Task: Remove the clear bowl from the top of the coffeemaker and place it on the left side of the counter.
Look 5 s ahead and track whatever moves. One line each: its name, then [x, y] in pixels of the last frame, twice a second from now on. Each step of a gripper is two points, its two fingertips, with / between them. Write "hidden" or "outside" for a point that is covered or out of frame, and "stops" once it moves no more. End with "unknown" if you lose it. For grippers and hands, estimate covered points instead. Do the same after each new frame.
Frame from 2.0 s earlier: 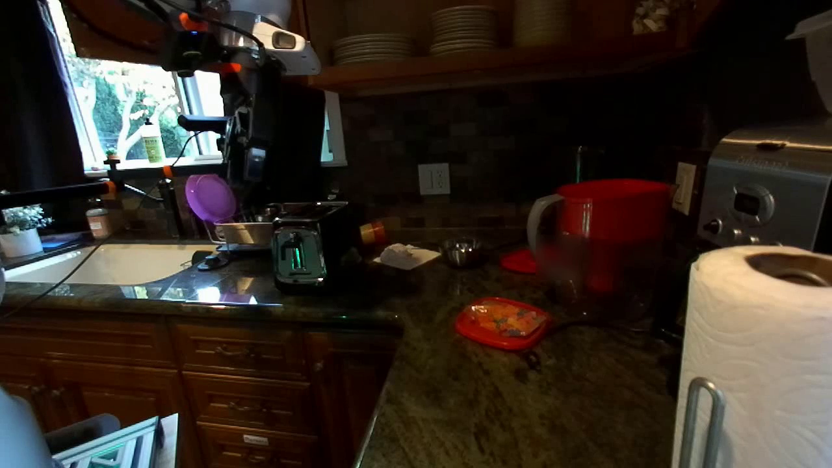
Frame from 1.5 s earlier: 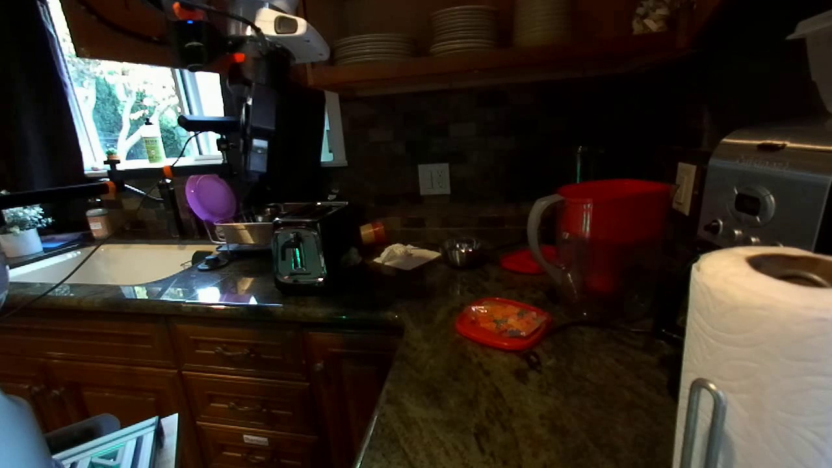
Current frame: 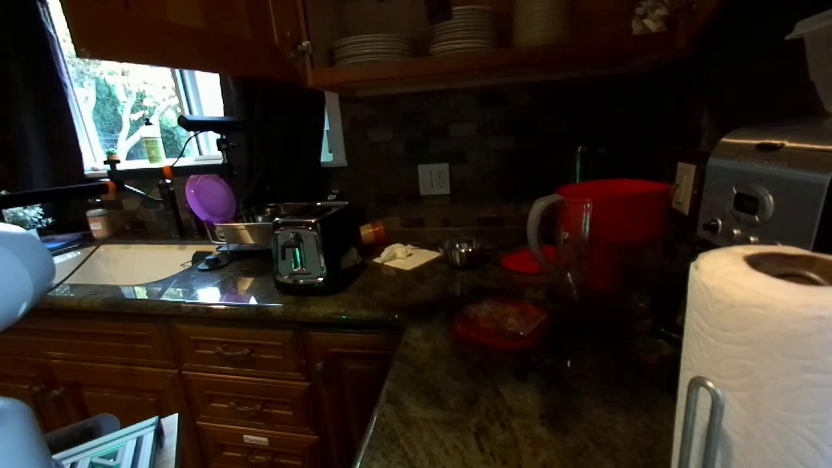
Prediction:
gripper: outside/[444, 18] outside outside outside outside outside outside outside outside outside outside

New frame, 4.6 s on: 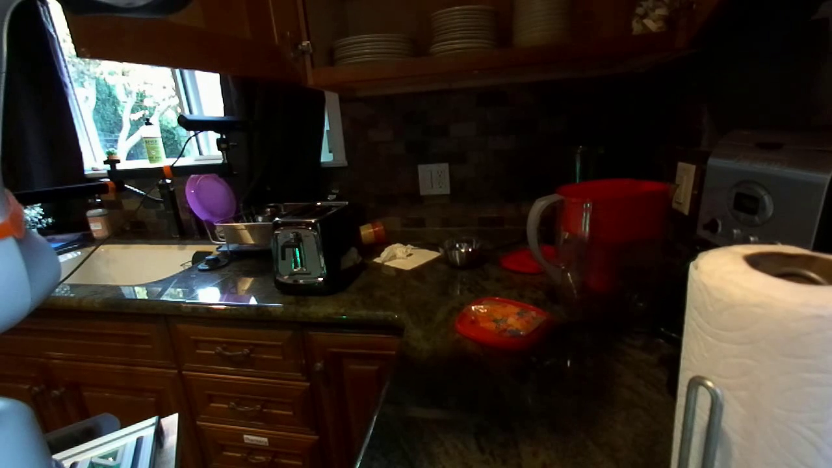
clear plastic bowl: [823, 43] hidden hidden [563, 48] [445, 133] [440, 160] [414, 198] [389, 209] [389, 221] [407, 252] [412, 248]
gripper: outside outside outside [486, 19]/[495, 16] [399, 126]/[405, 124] [406, 145]/[412, 144] [398, 187]/[402, 186] [380, 202]/[383, 202] [387, 215]/[388, 215] [410, 247]/[410, 245] [422, 243]/[422, 242]

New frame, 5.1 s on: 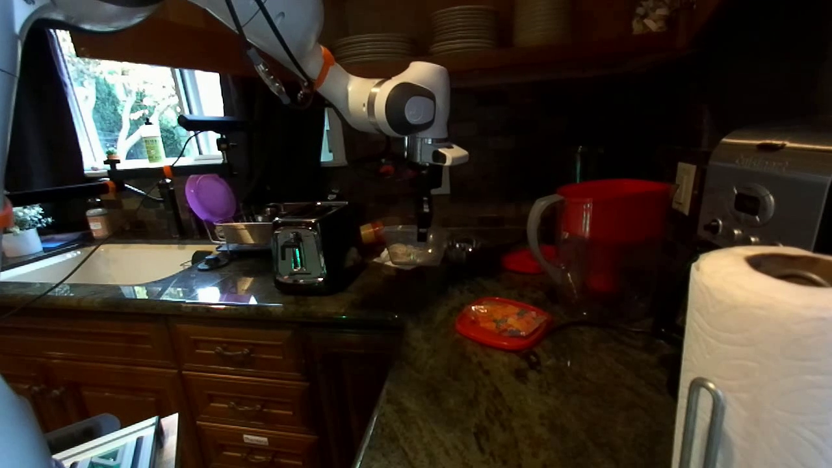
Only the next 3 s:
clear plastic bowl: [412, 247] [400, 236] [402, 244] [405, 254] [400, 257] [397, 260] [399, 264]
gripper: [423, 241]/[423, 240] [421, 230]/[419, 229] [411, 241]/[409, 239] [418, 257]/[417, 255] [412, 256]/[411, 254] [412, 266]/[410, 262] [420, 261]/[411, 245]

